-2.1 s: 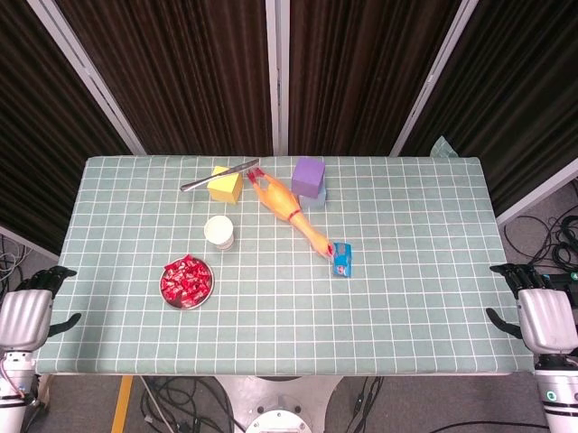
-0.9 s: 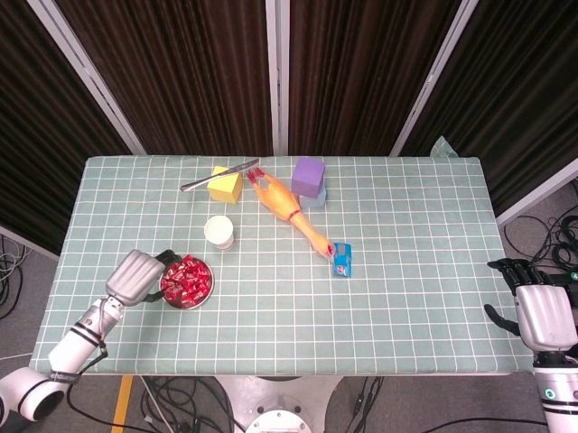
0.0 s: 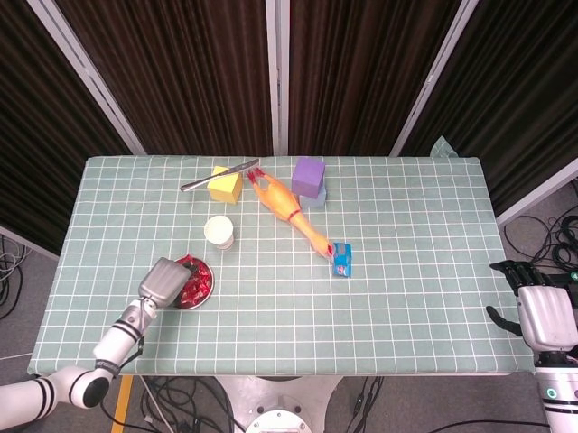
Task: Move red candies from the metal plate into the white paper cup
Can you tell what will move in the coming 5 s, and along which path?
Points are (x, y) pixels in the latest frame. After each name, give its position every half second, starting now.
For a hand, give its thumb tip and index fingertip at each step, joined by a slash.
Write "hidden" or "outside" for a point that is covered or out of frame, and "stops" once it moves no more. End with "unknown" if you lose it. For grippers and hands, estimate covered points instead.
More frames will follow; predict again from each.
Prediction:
red wrapped candy: (185, 281) (185, 281) hidden hidden hidden (225, 233) stops
red wrapped candy: (201, 279) (201, 279) (201, 279) (201, 279) (201, 279) (201, 279) (201, 279) hidden hidden hidden (207, 267)
left robot hand: (183, 292)/(196, 268) (183, 289)/(191, 274) (187, 286)/(195, 272) (207, 253)/(218, 232) (224, 234)/(233, 215) (220, 237)/(233, 216) (198, 270)/(215, 244) (204, 285)/(216, 265) (204, 286)/(211, 273) (202, 285)/(210, 273) (202, 271)/(211, 257)

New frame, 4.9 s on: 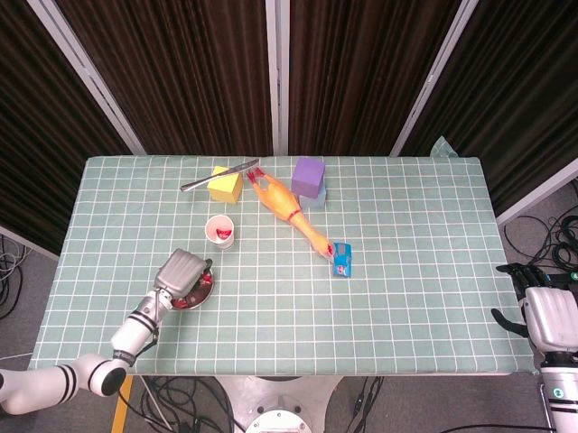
red wrapped candy: (205, 275) (213, 235) (221, 225) (219, 236) stops
red wrapped candy: hidden (188, 282) (188, 282) (188, 282) (188, 282) (188, 282) (192, 284) (192, 282) (192, 281) (193, 279) (194, 268)
red wrapped candy: hidden (189, 274) (189, 274) (189, 274) (189, 274) (189, 274) (197, 275) stops
left robot hand: (201, 279)/(210, 265) (207, 242)/(216, 226) (214, 232)/(223, 215) (210, 235)/(223, 209) (190, 271)/(203, 246) (180, 292)/(191, 271) (184, 297)/(194, 279) (185, 293)/(195, 274) (187, 288)/(195, 272) (188, 284)/(197, 272) (190, 272)/(197, 259)

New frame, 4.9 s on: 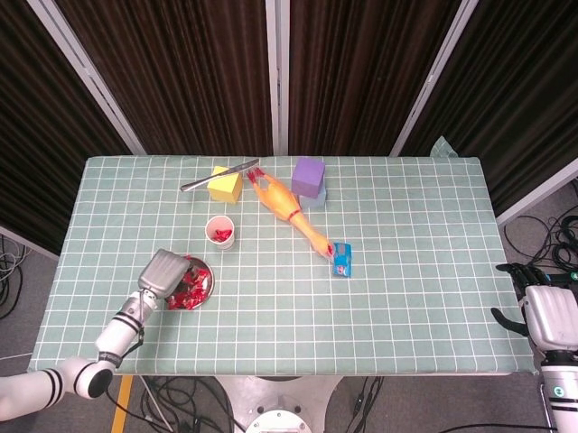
red wrapped candy: (190, 276) (210, 235) (220, 226) (221, 230) stops
red wrapped candy: (173, 302) (173, 302) (173, 302) (173, 302) (173, 302) (173, 302) (177, 301) (182, 294) (182, 292) (183, 272) (203, 240)
left robot hand: (186, 280)/(193, 267) (205, 241)/(214, 226) (216, 233)/(224, 217) (193, 249)/(205, 222) (173, 283)/(190, 253) (171, 300)/(185, 285) (173, 299)/(185, 284) (178, 298)/(187, 284) (177, 297)/(184, 284) (176, 277)/(186, 261) (197, 245)/(206, 229)

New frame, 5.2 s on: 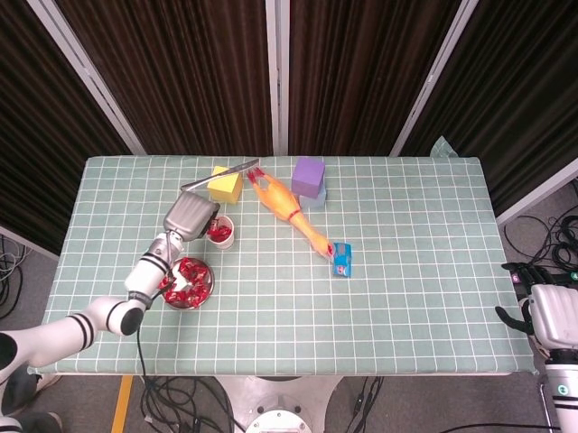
red wrapped candy: (198, 293) (198, 293) (198, 293) (198, 293) (201, 295) (201, 295) (200, 286) (206, 259) (220, 230) stops
left robot hand: (207, 231)/(216, 215) (208, 231)/(221, 207) (183, 244)/(192, 219) (181, 292)/(196, 269) (193, 302)/(209, 282) (194, 303)/(208, 286) (194, 292)/(205, 276) (201, 265)/(211, 249) (216, 236)/(226, 221) (212, 239)/(224, 219) (193, 262)/(205, 239)

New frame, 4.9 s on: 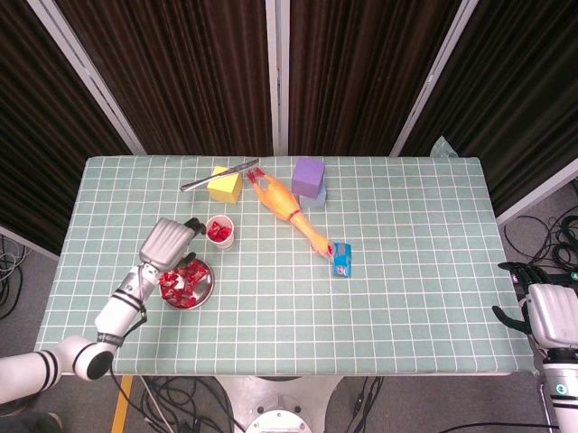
red wrapped candy: (201, 270) (199, 272) (193, 281) (189, 285) (191, 282) (197, 263) (214, 238) (223, 229) stops
left robot hand: (194, 254)/(205, 232) (190, 285)/(203, 262) (186, 292)/(197, 274) (187, 292)/(195, 275) (186, 290)/(192, 276) (193, 268)/(202, 255) (210, 242)/(218, 228) (212, 232)/(222, 213) (182, 258)/(193, 234) (172, 282)/(186, 258) (172, 285)/(182, 266)

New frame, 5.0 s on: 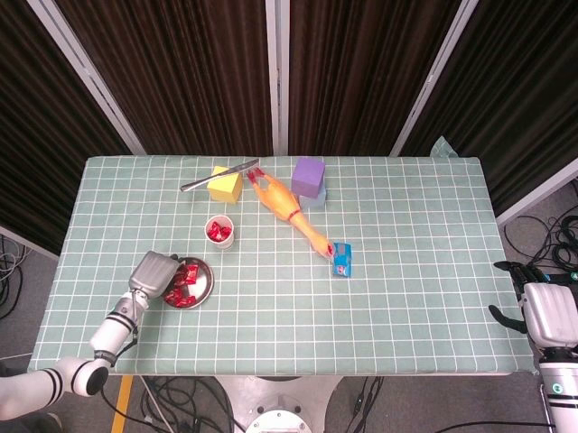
red wrapped candy: (179, 278) (180, 282) (184, 280) (204, 249) (212, 232) (212, 229) stops
left robot hand: (172, 285)/(182, 266) (174, 286)/(185, 269) (176, 284)/(187, 269) (197, 255)/(205, 238) (209, 241)/(217, 224) (210, 235)/(217, 221) (210, 232)/(220, 216) (199, 246)/(211, 229) (173, 281)/(186, 258) (172, 290)/(184, 268) (174, 290)/(184, 273)

